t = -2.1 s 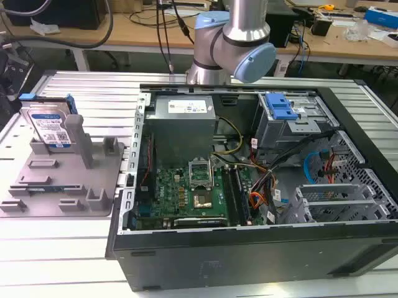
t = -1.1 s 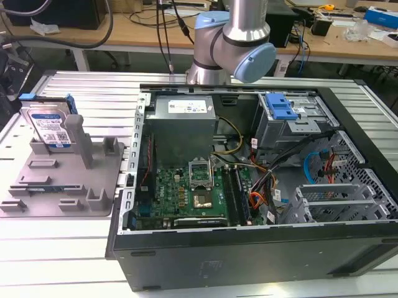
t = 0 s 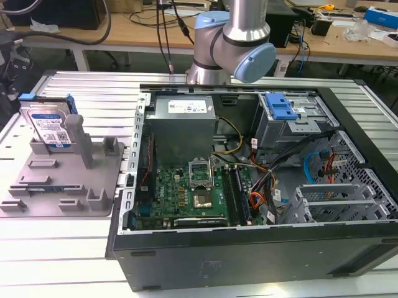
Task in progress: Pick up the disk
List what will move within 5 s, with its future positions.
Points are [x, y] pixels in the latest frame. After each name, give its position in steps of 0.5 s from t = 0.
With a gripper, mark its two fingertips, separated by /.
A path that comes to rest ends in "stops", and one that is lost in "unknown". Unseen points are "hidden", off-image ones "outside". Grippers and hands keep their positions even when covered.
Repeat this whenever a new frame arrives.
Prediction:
robot gripper: [16, 112]/[17, 103] [18, 112]/[17, 102] [20, 111]/[17, 100] [22, 108]/[19, 98] [25, 106]/[20, 95] [25, 105]/[21, 94] [23, 105]/[22, 94] [22, 104]/[22, 93] [19, 105]/[21, 93] [16, 105]/[21, 93] [14, 105]/[22, 92]

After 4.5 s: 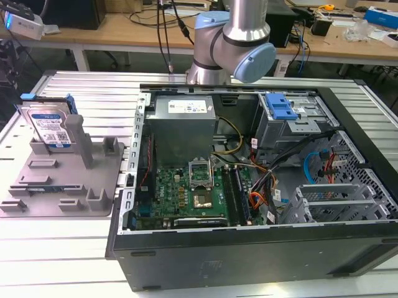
robot gripper: [16, 105]/[21, 93] [14, 105]/[22, 92] [13, 104]/[23, 91] [14, 103]/[26, 89] [16, 101]/[30, 87] [19, 99]/[33, 86] [19, 100]/[33, 87] [20, 101]/[33, 88] [20, 102]/[32, 89] [21, 104]/[33, 91] [23, 106]/[34, 93]

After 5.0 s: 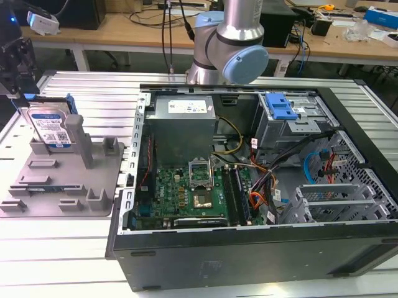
robot gripper: [23, 106]/[34, 93] [24, 108]/[35, 94] [25, 109]/[35, 96] [25, 111]/[36, 97] [26, 112]/[36, 99] [27, 114]/[37, 100] [27, 115]/[37, 101] [28, 116]/[37, 103] [29, 117]/[37, 104] [31, 116]/[36, 107] [32, 116]/[36, 108]

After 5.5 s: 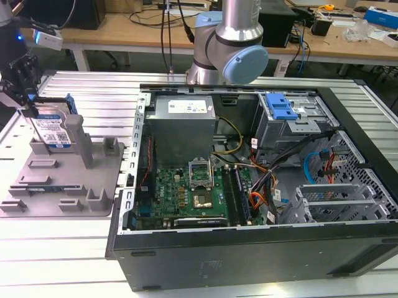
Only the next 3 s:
hard disk drive in blue caddy: [52, 124] [49, 119] [46, 109] [42, 99] [36, 84] [29, 66] [23, 49]
robot gripper: [32, 116]/[36, 108] [29, 111]/[33, 102] [23, 100]/[28, 92] [17, 87]/[22, 79] [8, 70]/[14, 61] [0, 52]/[6, 44] outside

